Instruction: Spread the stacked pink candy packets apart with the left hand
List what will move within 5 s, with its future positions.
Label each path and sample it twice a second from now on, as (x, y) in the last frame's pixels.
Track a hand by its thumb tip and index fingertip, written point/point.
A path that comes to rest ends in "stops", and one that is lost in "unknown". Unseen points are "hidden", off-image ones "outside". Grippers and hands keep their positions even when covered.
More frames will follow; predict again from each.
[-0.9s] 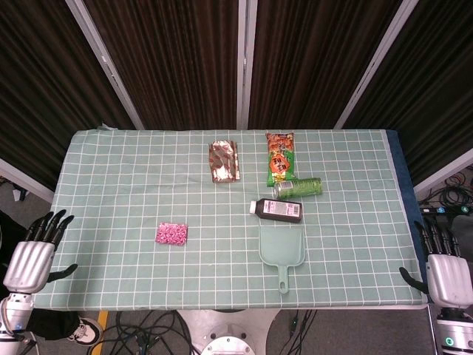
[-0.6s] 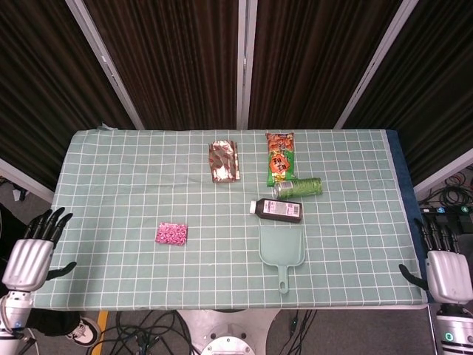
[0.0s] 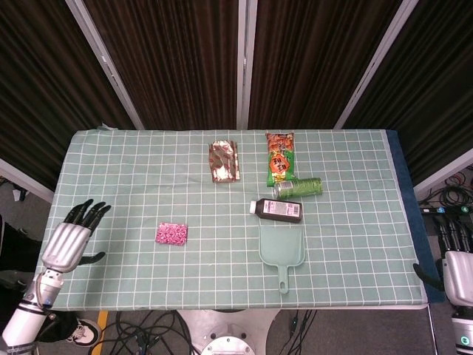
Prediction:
pink candy packet: (171, 234) (171, 234) (171, 234) (171, 234) (171, 234) (172, 234) (172, 233) (172, 232) (163, 220) (148, 204) (143, 201)
left robot hand: (104, 254)/(111, 206) (145, 252)/(158, 211) (171, 249)/(183, 214) (171, 248)/(182, 216) (171, 246)/(180, 218) (172, 245)/(181, 219) (173, 244)/(181, 220) (173, 243)/(180, 219) (165, 231)/(170, 208) (149, 217)/(153, 187) (155, 230)/(163, 195)
right robot hand: (415, 265)/(434, 219) (404, 261)/(418, 214) (404, 257)/(418, 209) stops

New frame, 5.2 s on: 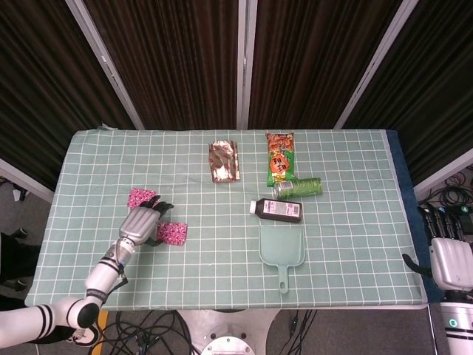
pink candy packet: (171, 234) (171, 234) (171, 234) (171, 234) (171, 234) (171, 233) (172, 231) (177, 222) (190, 202) (195, 200) (195, 200)
left robot hand: (162, 241)/(173, 206) (167, 244)/(178, 211) (170, 245)/(181, 212) (171, 245)/(182, 213) (171, 244)/(182, 214) (171, 244)/(181, 214) (172, 242)/(180, 215) (177, 233)/(184, 207) (187, 214)/(194, 184) (168, 216)/(175, 178) (132, 229)/(134, 188)
right robot hand: (404, 255)/(418, 207) (405, 254)/(420, 206) (405, 253)/(420, 206) (405, 253)/(420, 206) (405, 253)/(421, 206) (406, 253)/(422, 206) (406, 254)/(422, 206) (408, 253)/(424, 206) (410, 253)/(429, 206) (407, 253)/(423, 206) (398, 254)/(413, 207)

